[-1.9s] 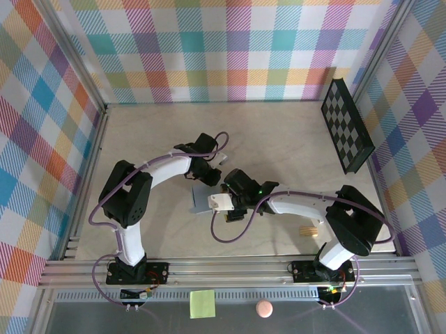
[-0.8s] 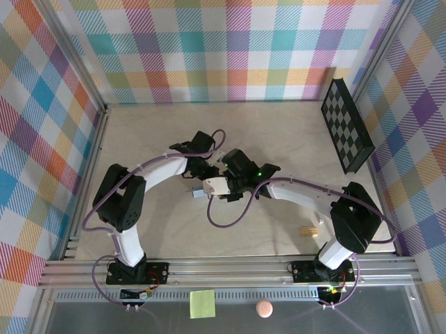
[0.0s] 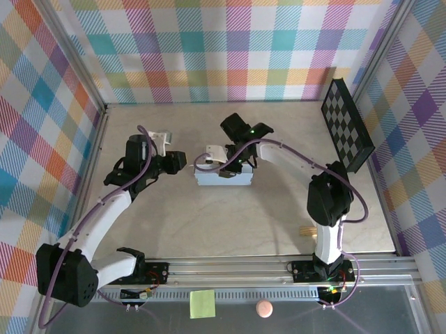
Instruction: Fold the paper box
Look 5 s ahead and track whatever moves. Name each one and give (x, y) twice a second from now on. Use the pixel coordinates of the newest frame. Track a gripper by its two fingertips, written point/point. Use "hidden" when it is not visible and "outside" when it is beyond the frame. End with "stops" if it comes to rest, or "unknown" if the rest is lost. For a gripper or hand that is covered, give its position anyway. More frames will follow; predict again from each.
robot's left gripper: (178, 155)/(185, 156) (183, 169)/(189, 169) (188, 174)/(195, 173) (193, 168)/(198, 168) (195, 167)/(199, 167) (195, 167)/(198, 167) (189, 154)/(197, 156) (209, 151)/(216, 167) (220, 157)/(220, 173) (220, 165)/(220, 174) (218, 169)/(218, 175)
robot's right gripper: (222, 174)/(221, 168) (224, 178)/(224, 167) (232, 174)/(232, 161) (248, 170)/(249, 160) (252, 171)/(253, 164) (252, 171)/(253, 165) (251, 163)/(254, 152) (258, 174)/(263, 162) (264, 181)/(269, 169) (264, 182)/(269, 171) (261, 175)/(268, 166)

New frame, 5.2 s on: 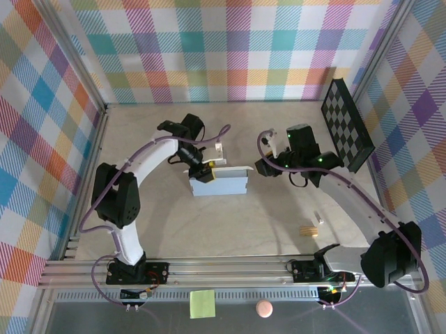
robot's left gripper: (213, 174)/(213, 180) (209, 179)/(209, 185) (209, 179)/(209, 186) (209, 178)/(210, 185) (210, 178)/(210, 185) (211, 177)/(212, 184) (212, 175)/(213, 183) (211, 171)/(214, 181) (204, 159)/(212, 172) (187, 157)/(201, 164) (183, 173)/(195, 179)
robot's right gripper: (257, 165)/(264, 159) (245, 173)/(252, 167) (244, 177)/(248, 173) (244, 172)/(245, 172) (243, 174)/(246, 172) (245, 171)/(245, 171) (245, 170)/(245, 170) (248, 169)/(248, 169) stops

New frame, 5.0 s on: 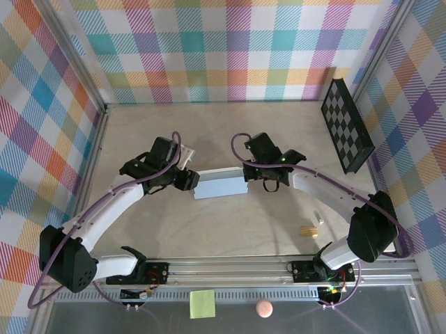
robot's left gripper: (183, 173)/(195, 179) (186, 171)/(193, 175) (185, 173)/(192, 177) (190, 174)/(192, 175) (190, 173)/(193, 174) (191, 173)/(191, 173) (192, 172)/(192, 172) (191, 174)/(192, 174) (190, 177)/(192, 177) (185, 159)/(196, 165) (207, 162)/(214, 181)

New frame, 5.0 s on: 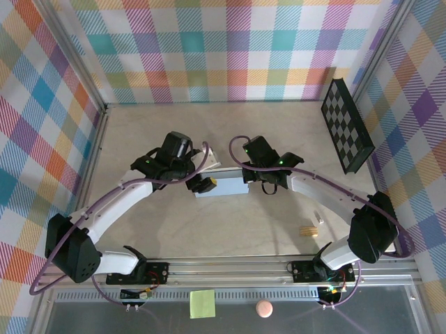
robot's left gripper: (207, 162)/(214, 181) (217, 163)/(220, 180) (219, 171)/(220, 179) (220, 172)/(221, 179) (220, 172)/(221, 179) (220, 171)/(221, 179) (218, 167)/(222, 180) (199, 153)/(209, 161) (195, 175)/(195, 175) stops
robot's right gripper: (250, 170)/(250, 170) (250, 171)/(250, 170) (250, 171)/(250, 171) (249, 172)/(254, 171) (244, 163)/(246, 163) (244, 170)/(245, 170) stops

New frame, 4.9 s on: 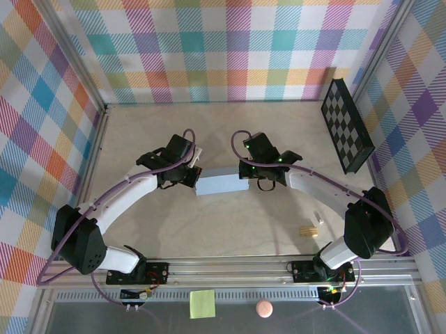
light blue paper box: (222, 181) (222, 180) (222, 180) (222, 180) (222, 180) (222, 173) (222, 165) (220, 161) (219, 173) (219, 180) (218, 179)
robot's left gripper: (193, 176)/(194, 176) (194, 174)/(194, 174) (194, 174)/(194, 174) (187, 164)/(196, 166) (185, 173)/(200, 169) (193, 173)/(205, 169) (194, 155)/(206, 151) (193, 155)/(207, 154) (193, 180)/(207, 179) (186, 188)/(199, 187) (192, 185)/(201, 184)
robot's right gripper: (243, 169)/(244, 169) (248, 163)/(249, 163) (251, 170)/(252, 170) (248, 168)/(255, 167) (244, 172)/(256, 173) (240, 172)/(252, 174) (239, 162)/(251, 163) (236, 163)/(248, 159) (235, 188)/(248, 185) (240, 184)/(252, 183) (239, 178)/(247, 178)

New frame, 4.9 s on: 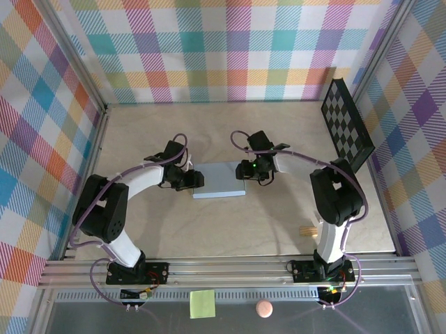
light blue paper box: (219, 180) (216, 177) (178, 163) (162, 143) (158, 135) (159, 137) stops
robot's left gripper: (191, 186)/(201, 184) (190, 183)/(195, 182) (153, 170)/(158, 167) (136, 147)/(140, 144) (134, 141)/(140, 136) (133, 143)/(142, 136) (127, 146)/(144, 134) (141, 164)/(163, 158) (137, 173)/(160, 171) (143, 166)/(165, 165) (143, 165)/(166, 165)
robot's right gripper: (240, 178)/(249, 178) (237, 175)/(241, 175) (201, 159)/(204, 159) (182, 141)/(186, 142) (176, 130)/(182, 131) (177, 134)/(187, 136) (192, 131)/(211, 131) (249, 150)/(271, 146) (292, 175)/(315, 171) (295, 166)/(317, 164) (294, 164)/(316, 162)

